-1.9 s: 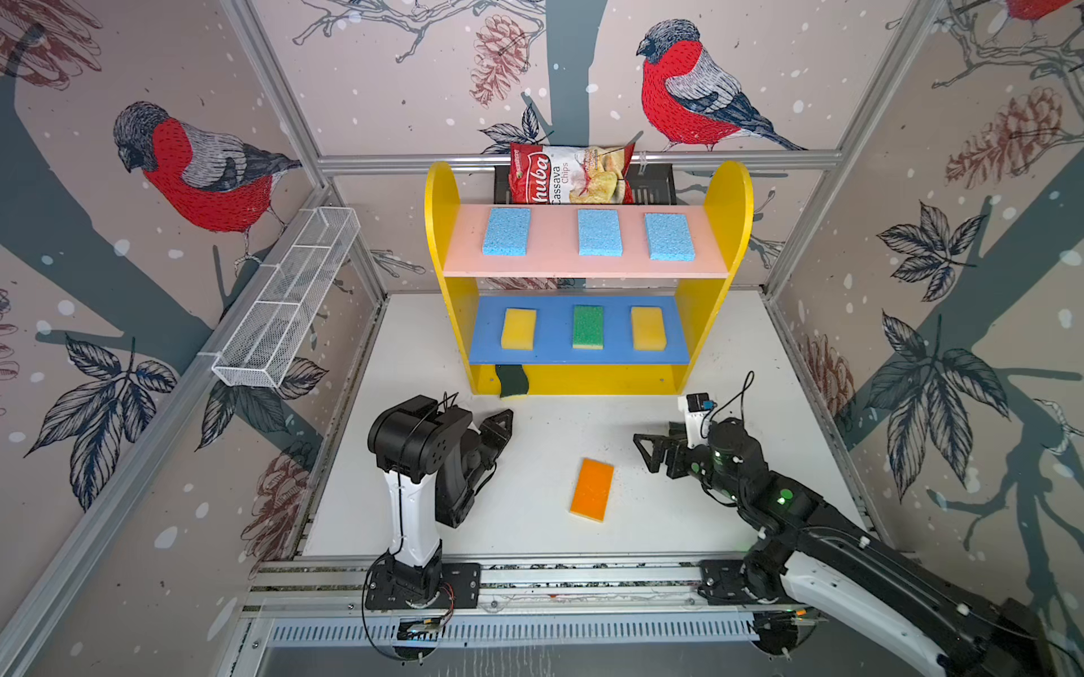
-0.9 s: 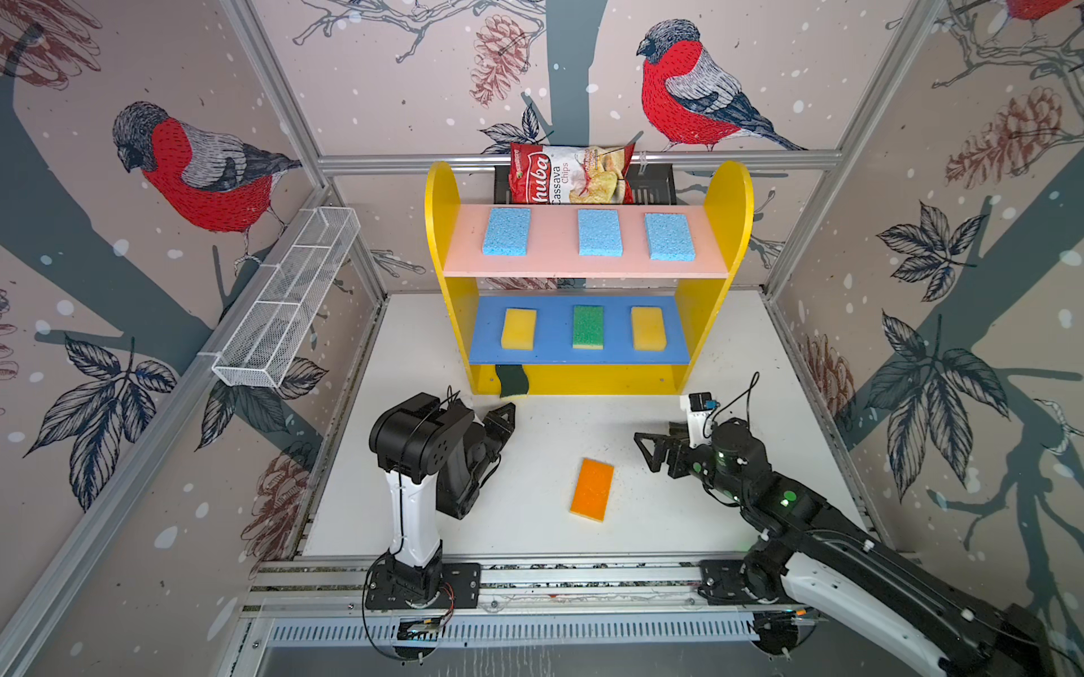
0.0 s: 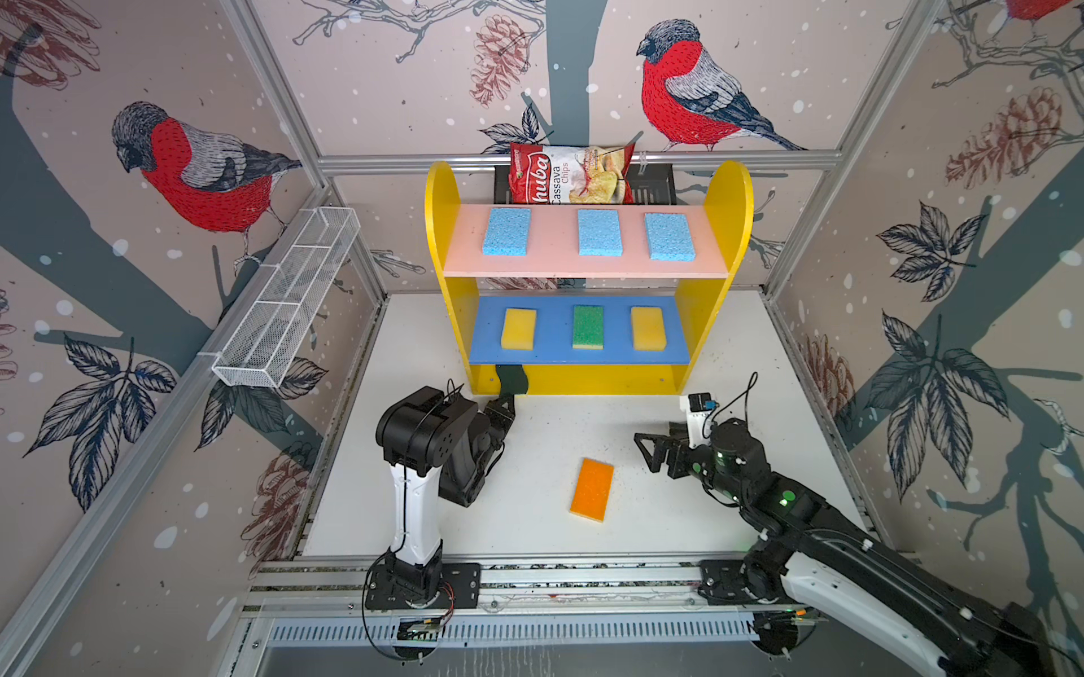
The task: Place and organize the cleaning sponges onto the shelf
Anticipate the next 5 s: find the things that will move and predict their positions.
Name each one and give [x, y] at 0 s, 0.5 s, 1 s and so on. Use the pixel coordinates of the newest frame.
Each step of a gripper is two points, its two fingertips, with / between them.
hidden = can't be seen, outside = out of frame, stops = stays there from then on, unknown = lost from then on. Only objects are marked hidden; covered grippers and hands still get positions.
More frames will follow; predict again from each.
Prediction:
robot's left gripper: [510, 398]/[512, 395] [511, 391]/[513, 388] [511, 385]/[512, 382] [510, 383]/[512, 381] [512, 385]/[514, 382] [516, 381]/[517, 378] [520, 387]/[521, 384] [511, 388]/[514, 384] [492, 405]/[512, 397] [473, 429]/[499, 421] [465, 425]/[494, 416]
robot's right gripper: [636, 436]/[669, 431] [636, 436]/[669, 431] [636, 436]/[670, 431] [636, 436]/[670, 432] [636, 436]/[670, 432] [637, 437]/[671, 433] [637, 437]/[672, 433] [634, 438]/[669, 436] [624, 441]/[661, 444] [604, 468]/[645, 474] [572, 499]/[618, 505]

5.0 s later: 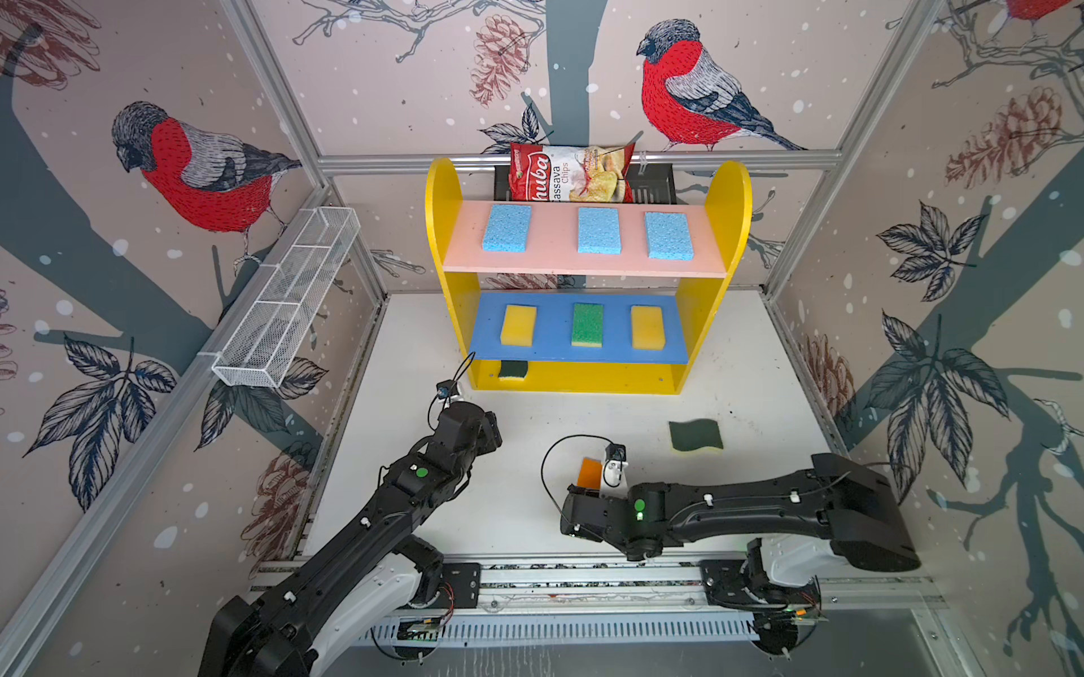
orange sponge: [593, 489] [593, 489] [593, 489] [596, 488] [600, 485] [602, 483] [603, 480] [604, 469] [610, 433] [598, 405] [586, 386]
robot's right gripper: [572, 499]/[618, 505] [560, 504]/[607, 508] [573, 506]/[619, 509] [590, 508]/[634, 509] [591, 505]/[634, 500] [592, 507]/[627, 499] [588, 503]/[617, 496] [599, 493]/[624, 487] [606, 452]/[632, 447] [588, 431]/[612, 425] [576, 412]/[599, 407]

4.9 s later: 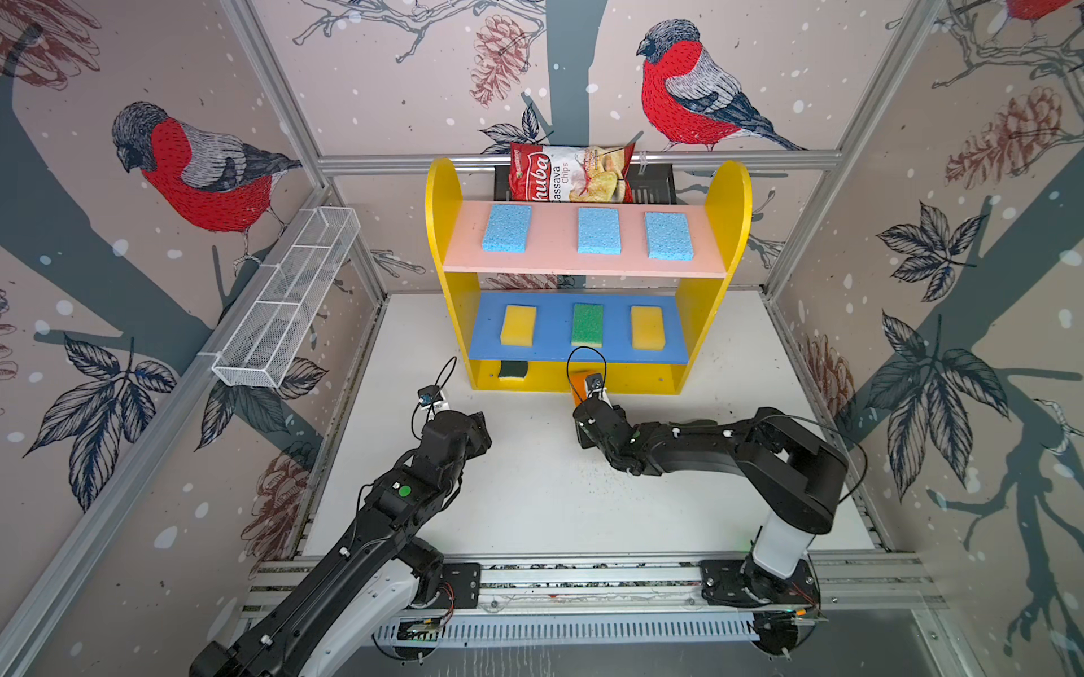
orange sponge: [586, 389] [584, 374] hidden hidden hidden hidden hidden [583, 364] stops
robot's right gripper: [578, 416]/[601, 410] [576, 396]/[599, 393] [574, 376]/[597, 375] [568, 372]/[591, 371] [568, 373]/[594, 373] [568, 372]/[597, 373] [575, 384]/[605, 384] [594, 415]/[607, 415] [601, 411]/[602, 411] [587, 407]/[588, 407] [579, 398]/[579, 398]

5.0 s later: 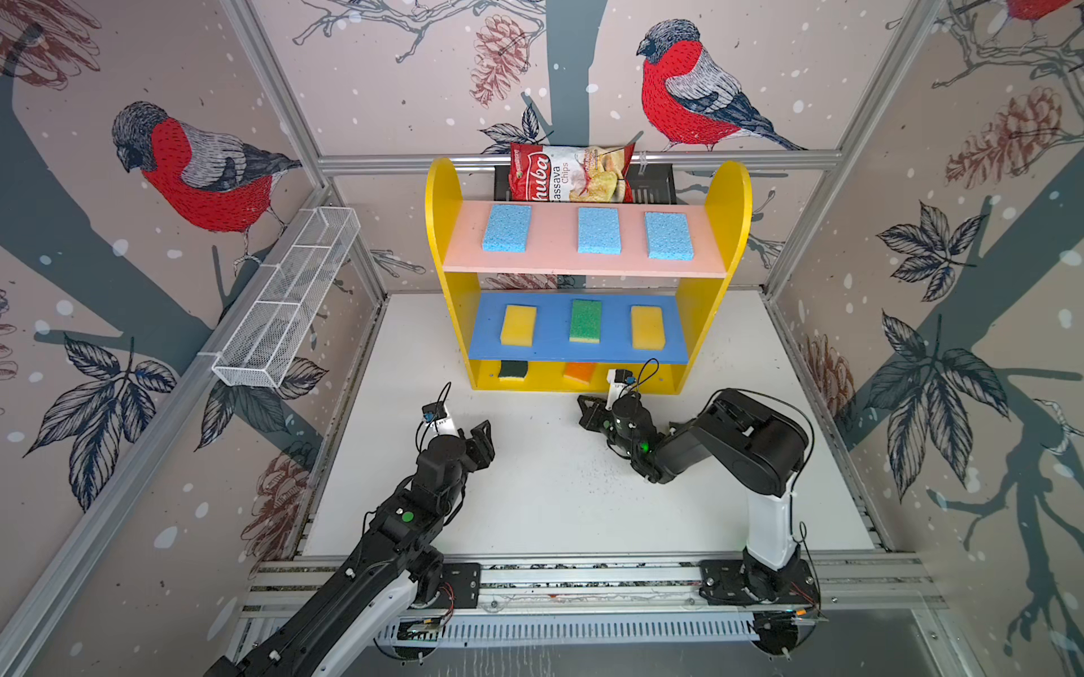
robot's left gripper: [463, 430]/[488, 423] [464, 430]/[489, 423] [465, 431]/[490, 424] [465, 432]/[490, 425] [465, 431]/[490, 424] [465, 432]/[490, 424] [466, 434]/[491, 427] [466, 433]/[491, 425] [474, 424]/[506, 420] [507, 397]/[544, 398] [536, 366]/[577, 370]
robot's right gripper: [579, 398]/[579, 398] [580, 390]/[581, 390] [581, 387]/[582, 388] [582, 384]/[583, 385] [592, 383]/[593, 383] [599, 382]/[600, 382] [602, 382]/[603, 382] [597, 385]/[600, 386] [602, 391]/[621, 394] [664, 394]/[684, 398] [683, 393]/[706, 397]

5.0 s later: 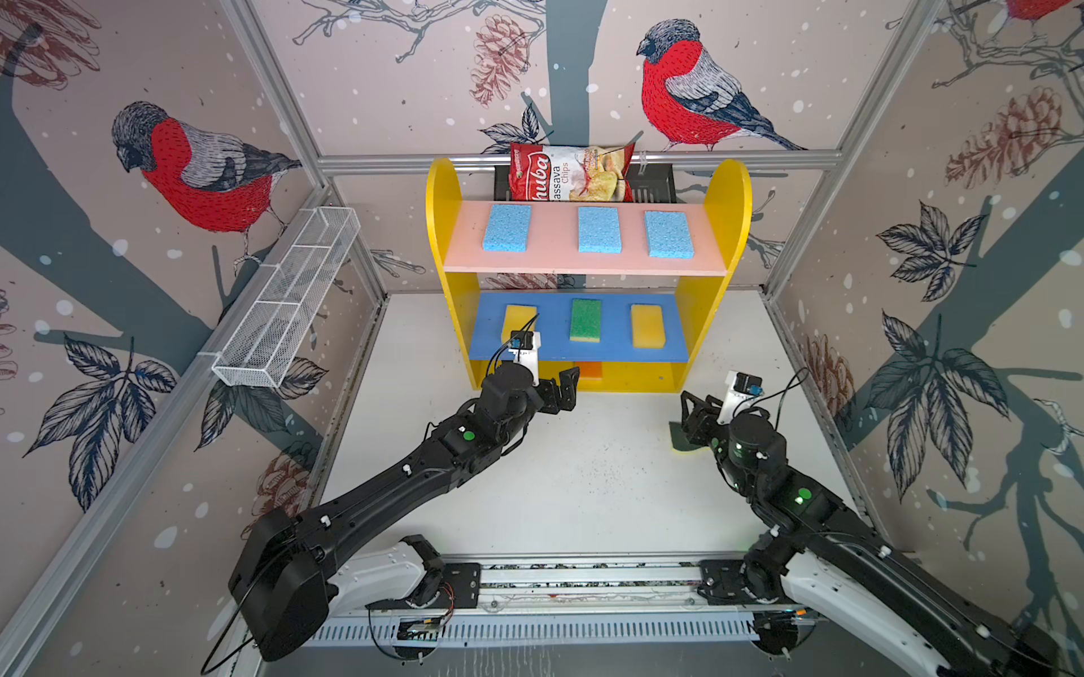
robot's left gripper: [536, 366]/[577, 370] [551, 353]/[593, 360] [558, 347]/[600, 353] [565, 342]/[605, 349] [566, 338]/[606, 344] [564, 336]/[603, 340] [571, 332]/[609, 339] [575, 330]/[603, 334] [575, 335]/[601, 337] [574, 337]/[607, 339] [572, 340]/[609, 343]
robot's right gripper: [683, 393]/[706, 397] [690, 390]/[716, 397] [694, 389]/[719, 397] [697, 388]/[723, 396] stops

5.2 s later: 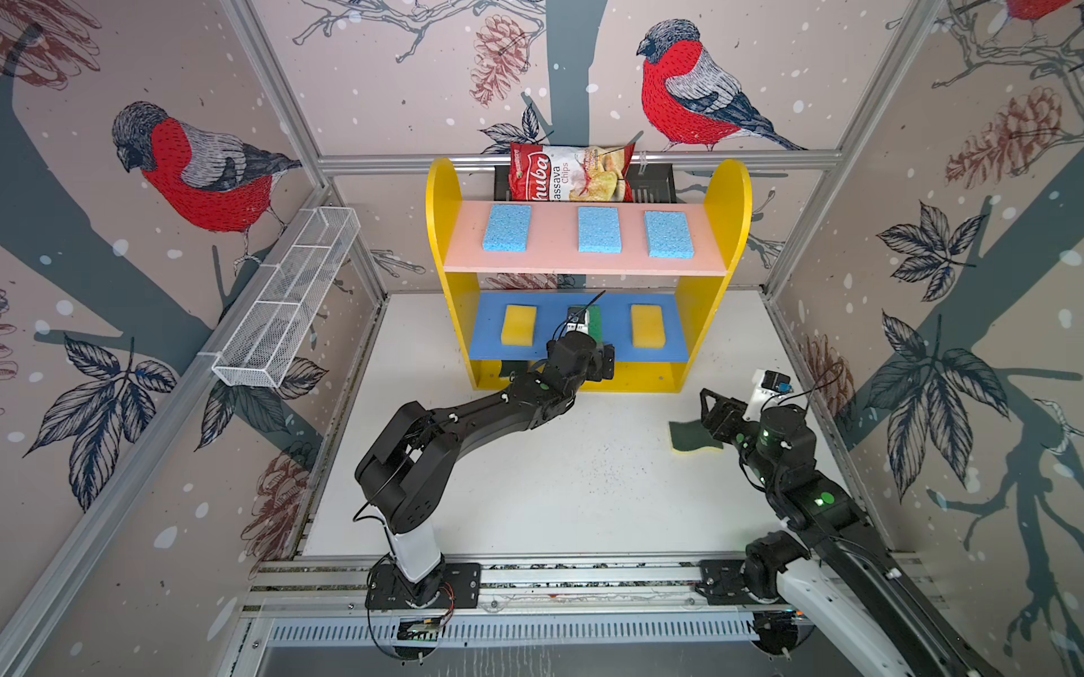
dark green wavy sponge: [696, 437] [696, 437] [696, 437] [696, 437] [696, 437] [696, 437] [692, 440] [681, 462] [675, 473] [672, 476] [667, 481]
robot's left gripper: [572, 342]/[611, 346] [558, 348]/[600, 355] [542, 384]/[570, 390] [512, 422]/[541, 424] [502, 428]/[503, 428] [479, 426]/[511, 421] [475, 426]/[516, 420] [478, 427]/[518, 422] [484, 431]/[524, 428] [488, 427]/[526, 425] [492, 424]/[529, 423]
robot's right gripper: [703, 391]/[729, 400] [700, 399]/[726, 410] [695, 420]/[720, 435] [700, 425]/[730, 448] [732, 408]/[749, 425] [721, 411]/[737, 423] [704, 420]/[717, 428] [691, 442]/[707, 451] [692, 449]/[712, 464] [664, 470]/[682, 477] [666, 509]/[677, 511]

